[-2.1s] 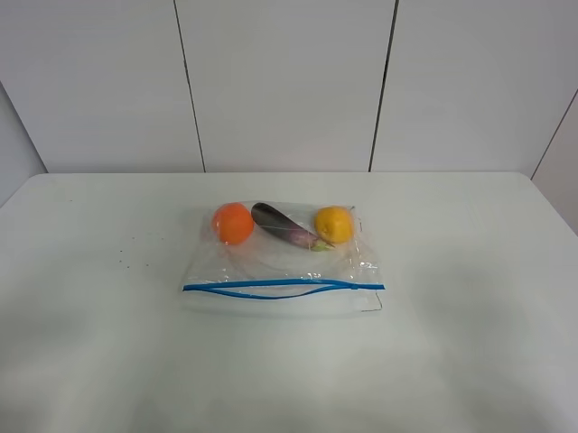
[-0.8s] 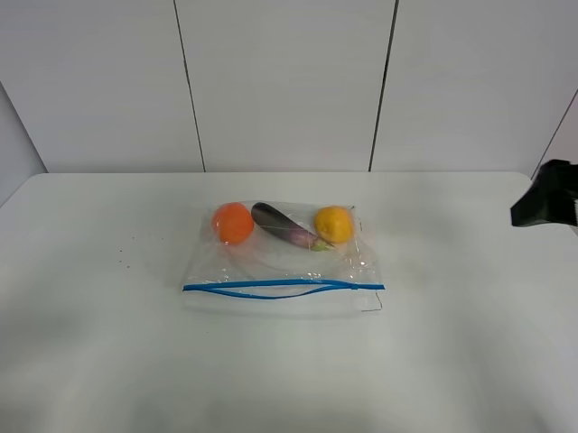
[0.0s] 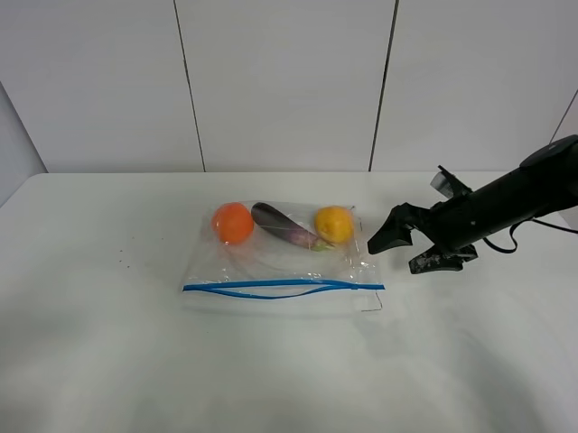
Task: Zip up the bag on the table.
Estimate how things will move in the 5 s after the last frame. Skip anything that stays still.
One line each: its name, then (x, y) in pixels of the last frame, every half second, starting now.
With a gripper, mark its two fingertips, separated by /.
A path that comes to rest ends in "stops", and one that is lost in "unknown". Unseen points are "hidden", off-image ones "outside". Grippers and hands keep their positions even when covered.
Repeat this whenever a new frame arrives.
clear zip bag with blue zipper: (283, 251) (283, 251) (283, 251) (282, 250) (278, 241) (274, 229) (267, 218) (264, 215) stops
orange: (232, 223) (232, 223) (232, 223) (232, 222) (234, 216) (235, 209) (233, 203) stops
purple eggplant: (287, 227) (287, 227) (287, 227) (287, 226) (286, 224) (285, 219) (280, 216) stops
yellow pear: (334, 225) (334, 225) (334, 225) (333, 224) (333, 223) (331, 220) (325, 219) stops
right gripper: (369, 251)/(411, 270) (363, 248)/(386, 276) (350, 262)/(377, 282) (358, 269)/(367, 278) (356, 262)/(360, 268) (350, 246)/(352, 251) (335, 229)/(336, 235) (331, 222)/(332, 227) stops

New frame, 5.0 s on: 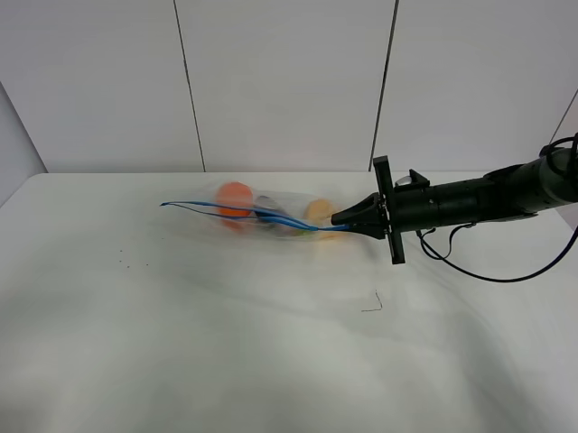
left gripper: outside outside outside (152, 17)/(150, 96) (264, 111)/(262, 181) (316, 170)/(318, 233) (330, 200)/(334, 258) (327, 199)/(336, 249) (332, 214)/(335, 240) (332, 220)/(334, 234) (329, 224)/(331, 232)

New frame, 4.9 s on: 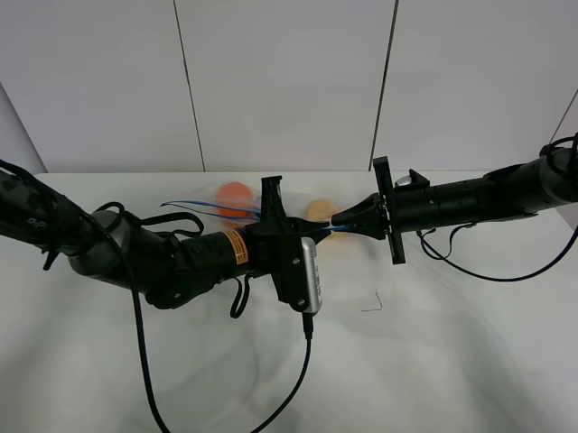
left gripper: (330, 224)/(331, 232) (327, 225)/(328, 233) (281, 205)/(281, 209) (222, 184)/(223, 190) (186, 177)/(187, 184) (174, 174)/(176, 184) (163, 167)/(172, 195) (130, 168)/(152, 202) (132, 198)/(144, 213) (141, 202)/(135, 221) (118, 245)/(71, 250)

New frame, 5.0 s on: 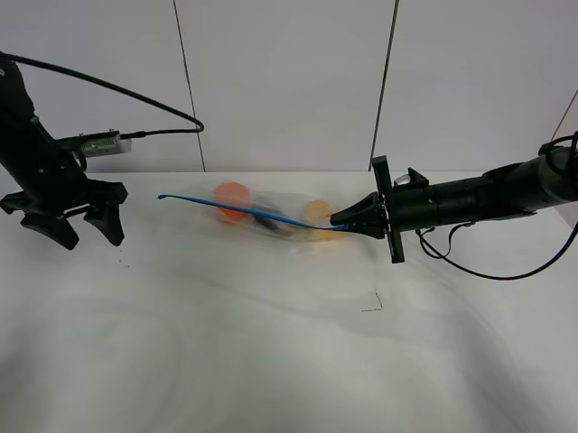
clear zip bag with blue zipper: (264, 212) (264, 212) (264, 212) (264, 213) (264, 214) (264, 214) (264, 214) (259, 247) (258, 255) stops
orange: (232, 200) (232, 200) (232, 200) (232, 201) (231, 202) (231, 202) (231, 202) (225, 212) stops
yellow pear: (321, 219) (321, 219) (321, 219) (321, 219) (321, 220) (321, 220) (321, 220) (321, 230) stops
left gripper: (118, 245)/(71, 250) (76, 256)/(20, 259) (1, 354)/(0, 356) outside outside outside outside outside outside outside outside
right gripper: (331, 217)/(331, 224) (331, 217)/(331, 224) (331, 217)/(331, 224) (331, 218)/(331, 225) (331, 219)/(331, 225) (331, 219)/(331, 225) (331, 219)/(331, 225) (335, 213)/(355, 253) (389, 203)/(438, 218) (424, 210)/(485, 215) (469, 257)/(542, 260)

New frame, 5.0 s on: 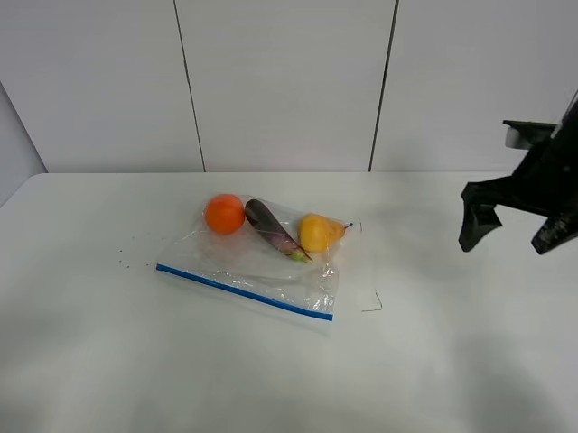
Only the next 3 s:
right gripper: (464, 250)/(539, 253) (524, 335)/(576, 339) outside outside outside outside outside

